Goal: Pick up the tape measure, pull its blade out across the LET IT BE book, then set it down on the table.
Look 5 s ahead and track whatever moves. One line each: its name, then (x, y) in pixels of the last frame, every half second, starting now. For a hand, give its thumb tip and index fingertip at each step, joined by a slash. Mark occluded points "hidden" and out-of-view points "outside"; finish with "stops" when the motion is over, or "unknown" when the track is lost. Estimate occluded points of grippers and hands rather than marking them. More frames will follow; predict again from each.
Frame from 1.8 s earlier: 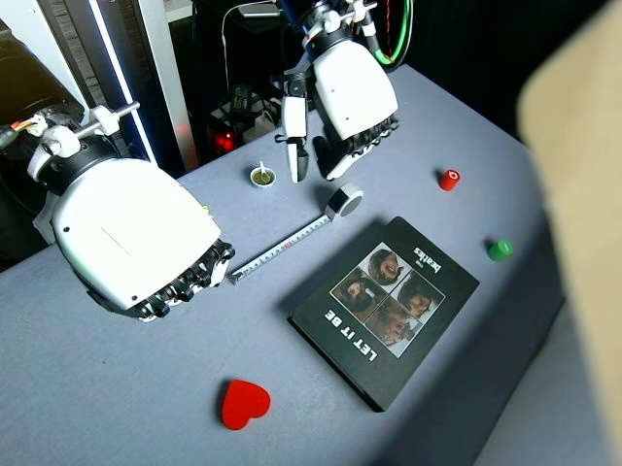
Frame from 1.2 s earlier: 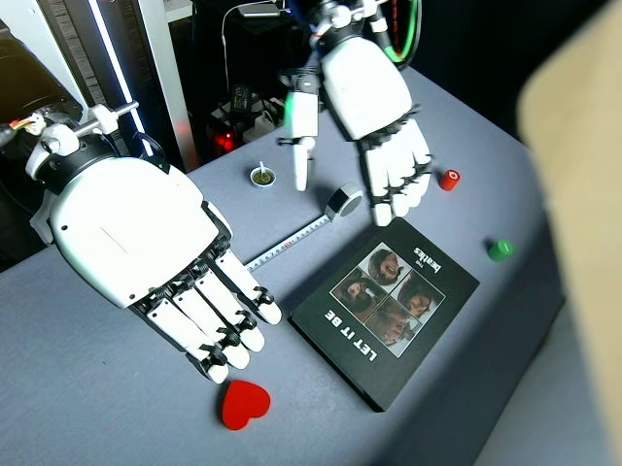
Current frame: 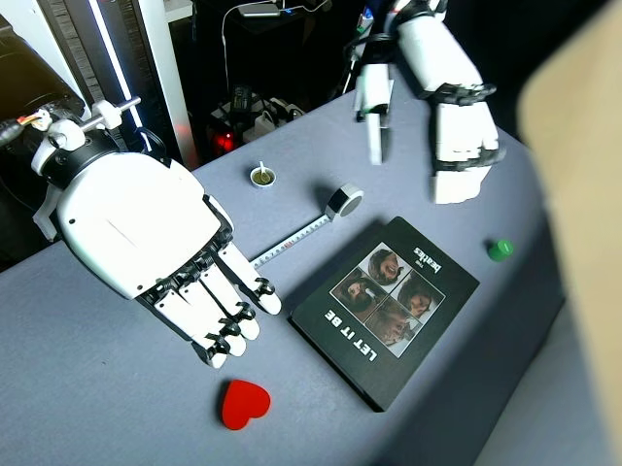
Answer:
grey tape measure: (344, 201) (344, 201) (344, 201) (344, 201) (344, 201) (342, 201) (341, 201) (339, 198) (336, 190) (350, 181) (388, 183)
left robot hand: (224, 254)/(276, 309) (224, 254)/(275, 308) (224, 254)/(275, 308) (224, 254)/(274, 308) (224, 254)/(274, 308) (223, 254)/(273, 307) (223, 254)/(272, 307) (223, 254)/(271, 307) (225, 252)/(275, 305) (247, 244)/(301, 296) (296, 248)/(346, 285)
right robot hand: (376, 162)/(442, 200) (362, 166)/(418, 206) (347, 169)/(394, 212) (334, 172)/(373, 217) (329, 176)/(366, 220) (326, 181)/(362, 224) (324, 183)/(358, 224) (324, 185)/(353, 222) (329, 184)/(337, 207) (340, 177)/(350, 203) (375, 180)/(391, 207)

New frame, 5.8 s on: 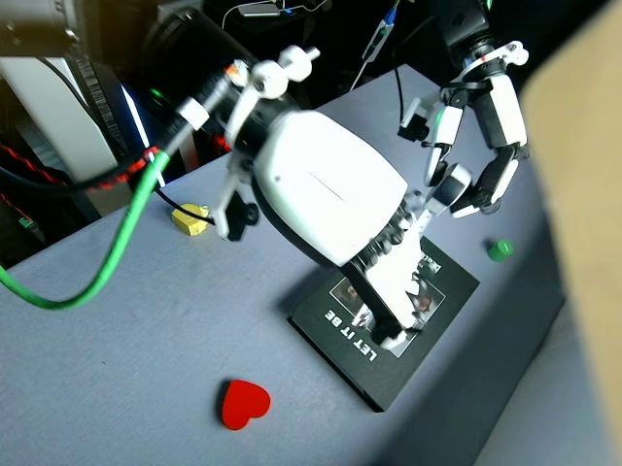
left robot hand: (374, 254)/(418, 267) (374, 267)/(419, 277) (373, 279)/(416, 289) (370, 291)/(409, 301) (369, 297)/(406, 307) (369, 299)/(406, 308) (369, 300)/(406, 310) (369, 301)/(406, 312) (369, 301)/(405, 313) (370, 302)/(396, 312) (370, 307)/(381, 315)

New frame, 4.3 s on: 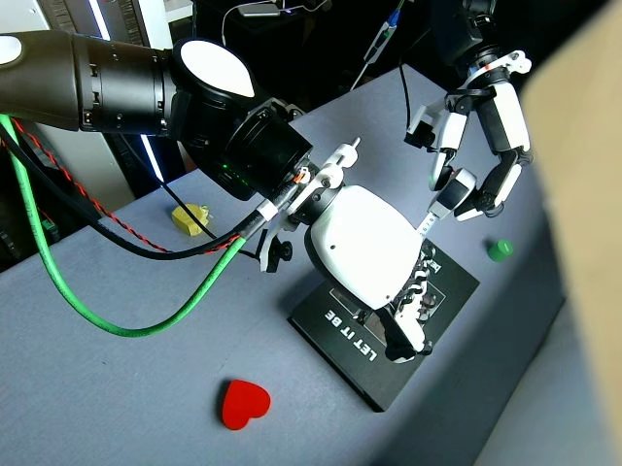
left robot hand: (369, 301)/(404, 313) (371, 303)/(383, 311) (367, 314)/(378, 322) (363, 326)/(373, 334) (356, 339)/(365, 348) (342, 363)/(352, 372) (332, 386)/(342, 395) (320, 414)/(331, 423) (314, 430)/(325, 439) (313, 432)/(324, 442) (310, 428)/(395, 461)

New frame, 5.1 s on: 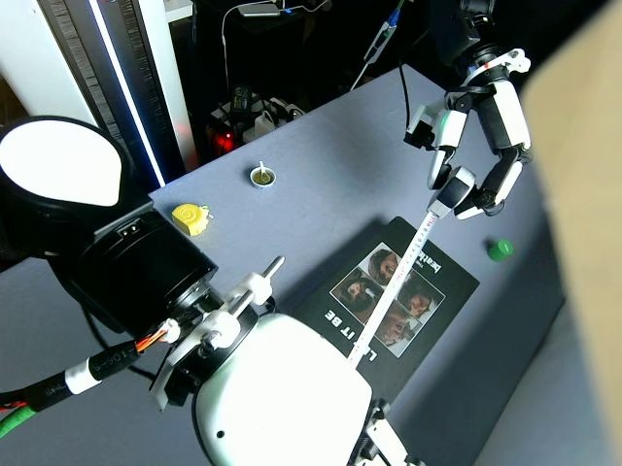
grey tape measure: (452, 191) (438, 184) (448, 185) (453, 186) (453, 187) (452, 188) (448, 188) (443, 188) (445, 189) (441, 189) (410, 168)
left robot hand: (309, 427)/(413, 464) (342, 316)/(434, 425) (323, 273)/(410, 390) (317, 235)/(398, 341) (320, 226)/(397, 319) stops
right robot hand: (431, 187)/(459, 217) (423, 180)/(441, 207) (432, 181)/(453, 206) (436, 182)/(458, 206) (437, 184)/(458, 207) (437, 184)/(457, 207) (433, 184)/(451, 208) (429, 184)/(446, 209) (431, 186)/(448, 209) (426, 185)/(444, 209) (398, 165)/(411, 189)

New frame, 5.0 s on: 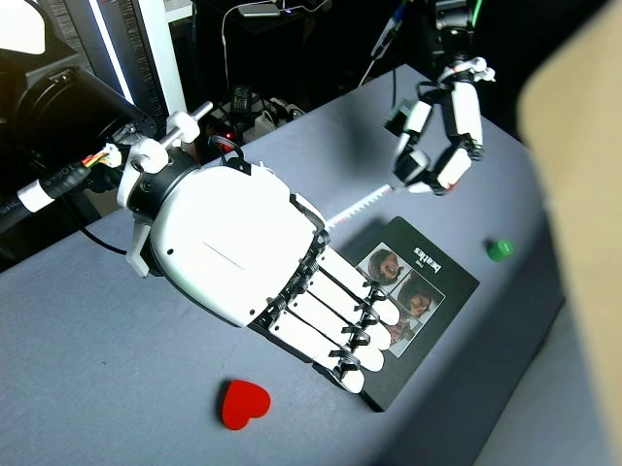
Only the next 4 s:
grey tape measure: (410, 168) (392, 161) (384, 165) (379, 174) (373, 176) (374, 176) (376, 177) (376, 177) hidden
left robot hand: (320, 230)/(395, 319) (317, 229)/(392, 317) (317, 228)/(392, 312) (317, 227)/(391, 312) (317, 227)/(391, 311) (317, 225)/(391, 309) (296, 243)/(330, 282) (287, 243)/(303, 260) (287, 243)/(303, 262)
right robot hand: (398, 165)/(411, 189) (379, 156)/(393, 182) (372, 160)/(385, 185) (370, 161)/(387, 194) (383, 158)/(408, 199) (414, 149)/(460, 198) (428, 169)/(453, 184) (409, 186)/(452, 192) (359, 195)/(394, 198)

